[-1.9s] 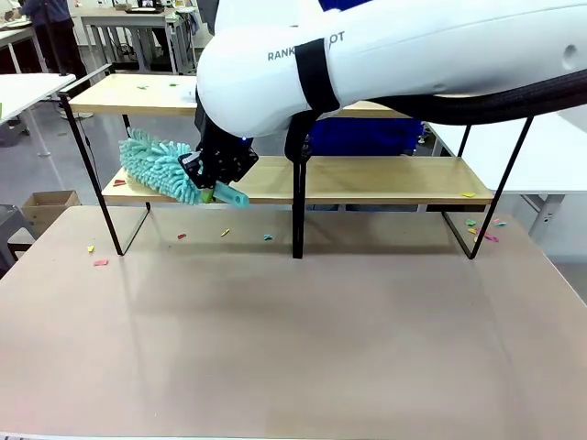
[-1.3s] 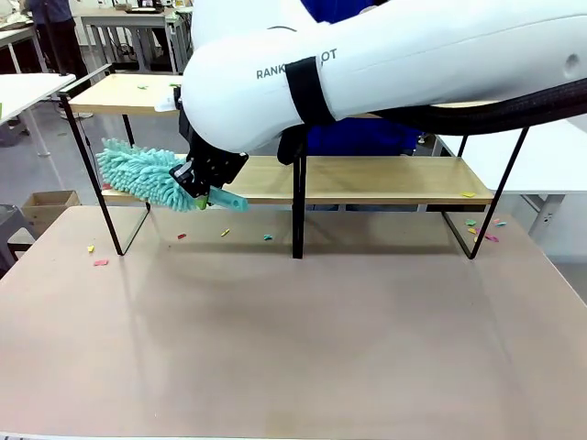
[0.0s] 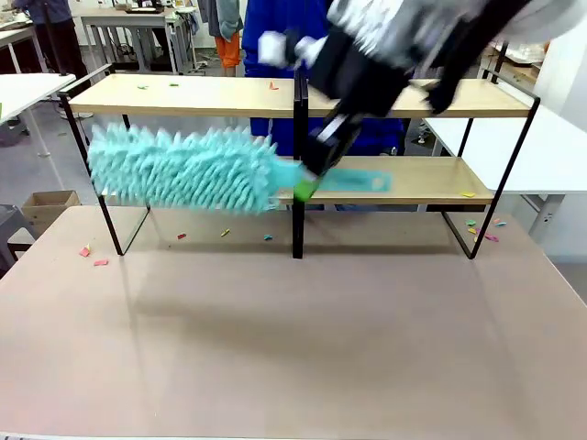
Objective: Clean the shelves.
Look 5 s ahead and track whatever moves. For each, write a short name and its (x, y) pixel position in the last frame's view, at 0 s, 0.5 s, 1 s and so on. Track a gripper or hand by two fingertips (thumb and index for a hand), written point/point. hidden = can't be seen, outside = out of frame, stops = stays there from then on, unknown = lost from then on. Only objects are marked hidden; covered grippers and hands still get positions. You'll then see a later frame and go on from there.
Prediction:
teal microfiber duster: (225, 172) (301, 59) (318, 42) (534, 8) hidden hidden hidden hidden hidden hidden (381, 50)
teal microfiber duster: hidden hidden hidden (266, 176) (269, 167) (270, 189) (221, 198) (139, 191) (207, 181) (210, 190) (195, 203)
red paper scrap: (182, 236) (182, 236) (182, 236) (182, 236) (182, 236) (182, 236) (164, 235) (136, 233) stops
yellow paper scrap: (225, 233) (225, 233) (225, 233) (225, 233) (225, 233) (225, 233) hidden hidden (102, 215) stops
blue paper scrap: (268, 237) (268, 237) (268, 237) (268, 237) (268, 237) hidden hidden hidden (89, 223) stops
hand on the left: outside outside (263, 161)/(259, 169) (254, 141)/(251, 151) (259, 122)/(253, 130) (268, 139)/(260, 145) (243, 149)/(232, 153) (195, 148)/(182, 151) (231, 144)/(221, 147) (229, 147)/(219, 150) (218, 152)/(208, 156)
robot's right gripper: (301, 194)/(298, 197) (371, 116)/(368, 116) (367, 101)/(364, 100) (571, 31)/(573, 27) outside outside outside outside outside (507, 79)/(502, 79) (449, 93)/(444, 94)

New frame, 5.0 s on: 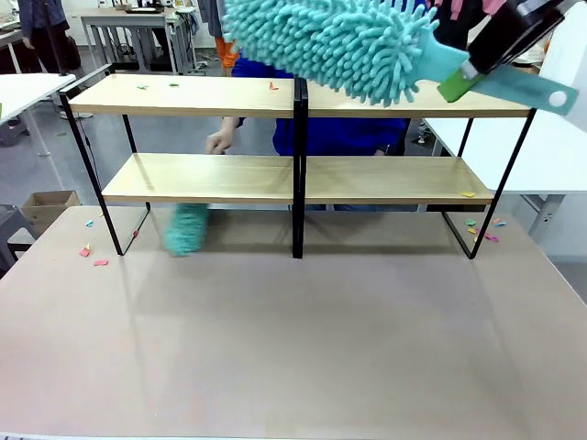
teal microfiber duster: (381, 50) (344, 35) (317, 49) (298, 55) (275, 68) (231, 73) (158, 67) (99, 61) hidden hidden hidden
teal microfiber duster: (195, 203) (149, 185) (260, 178) (272, 185) hidden hidden hidden hidden hidden hidden hidden
red paper scrap: (136, 233) (118, 229) stops
green paper scrap: (142, 87) (142, 87) (142, 87) (142, 87) (142, 87) (133, 115) (110, 186) (92, 242) (95, 244) (98, 245) (99, 246)
green paper scrap: (174, 84) (174, 84) (174, 84) (174, 84) (174, 84) (174, 84) hidden hidden hidden hidden (131, 216)
orange paper scrap: (273, 86) (273, 86) (273, 86) (273, 86) hidden hidden hidden hidden hidden hidden (80, 94)
hand on the left: (218, 152)/(208, 156) (199, 149)/(186, 150) (263, 148)/(254, 150) (269, 163)/(261, 168) (267, 190)/(260, 194) (266, 205)/(259, 209) outside outside outside outside outside
hand on the right: (369, 164)/(371, 175) (369, 165)/(371, 176) (369, 168)/(371, 179) outside outside (380, 204)/(382, 211) (381, 204)/(382, 211) (383, 204)/(382, 211) (386, 204)/(385, 211) (390, 204)/(389, 211) (392, 203)/(391, 211)
robot's right gripper: (449, 93)/(444, 94) (388, 51)/(379, 53) (338, 63)/(329, 64) (319, 70)/(310, 72) (305, 89)/(296, 90) (250, 92)/(242, 93) (175, 92)/(166, 94) (141, 63)/(132, 63) (171, 39)/(162, 38) outside outside

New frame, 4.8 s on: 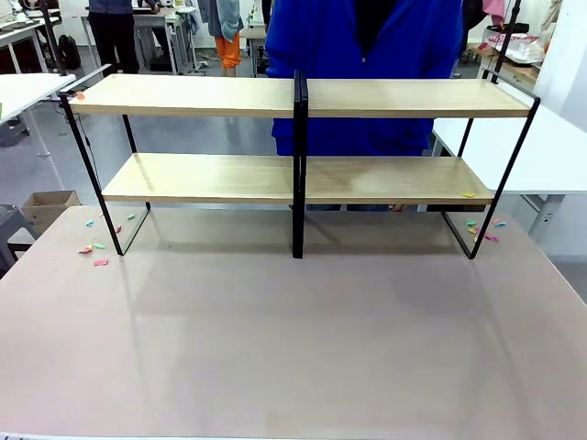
teal microfiber duster: hidden hidden hidden (245, 4) (187, 26) (165, 41) (149, 49) (126, 71) (141, 44) (156, 16) hidden
robot's right gripper: outside outside outside (275, 3)/(266, 3) (221, 33)/(212, 34) (200, 50)/(192, 51) (186, 58)/(177, 58) (160, 88)/(151, 89) (119, 49)/(109, 46) (154, 35)/(145, 32) outside

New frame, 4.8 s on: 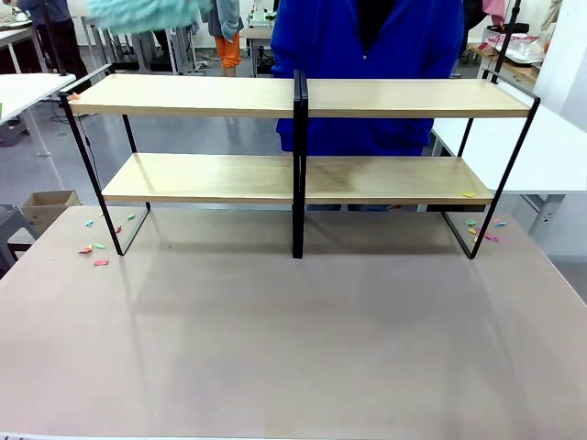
teal microfiber duster: (165, 0) hidden hidden hidden hidden (183, 38) (137, 43) (99, 46) hidden hidden hidden
robot's right gripper: outside outside outside outside (260, 17)/(253, 17) (235, 41)/(229, 42) (208, 65)/(201, 66) (138, 53)/(130, 52) (167, 42)/(159, 39) outside outside

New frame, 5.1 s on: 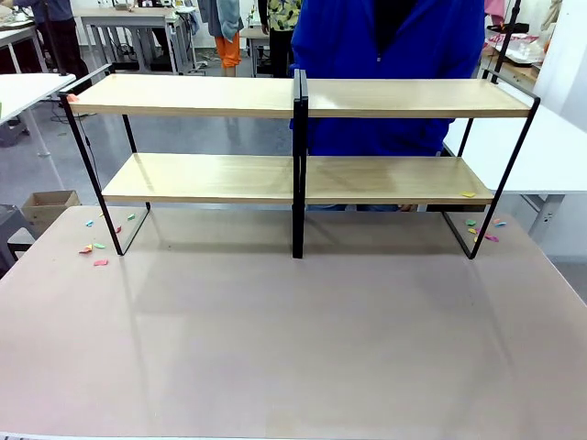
teal microfiber duster: hidden hidden hidden hidden hidden (362, 62) (295, 43) (211, 19) (161, 14) (163, 37) (164, 60)
hand on the right: (402, 203)/(401, 211) (394, 203)/(393, 211) (378, 203)/(376, 211) (371, 203)/(370, 211) stops
robot's right gripper: outside outside outside outside outside outside outside (279, 4)/outside (191, 44)/(184, 41) (187, 83)/(180, 82) (213, 92)/(206, 92)

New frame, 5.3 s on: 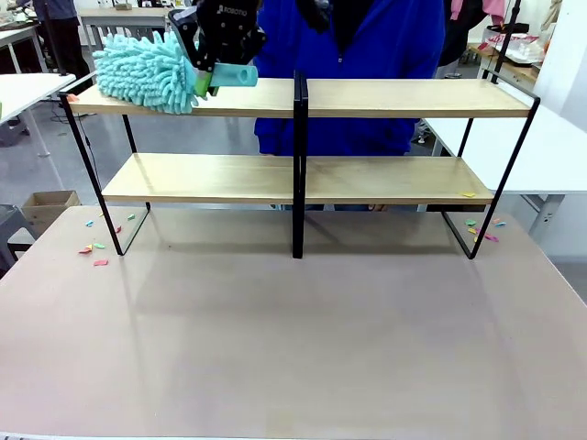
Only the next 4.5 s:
teal microfiber duster: (165, 73) (150, 74) (135, 75) (141, 72) (248, 59) (413, 38) (578, 18) (563, 7) (561, 2) (561, 1)
orange paper scrap: (72, 98) (80, 142) (87, 186) (89, 232) (89, 250) stops
robot's right gripper: (205, 93)/(198, 92) (159, 98)/(152, 98) (189, 93)/(182, 93) (180, 100)/(173, 100) (313, 30)/(307, 28) outside outside outside outside outside

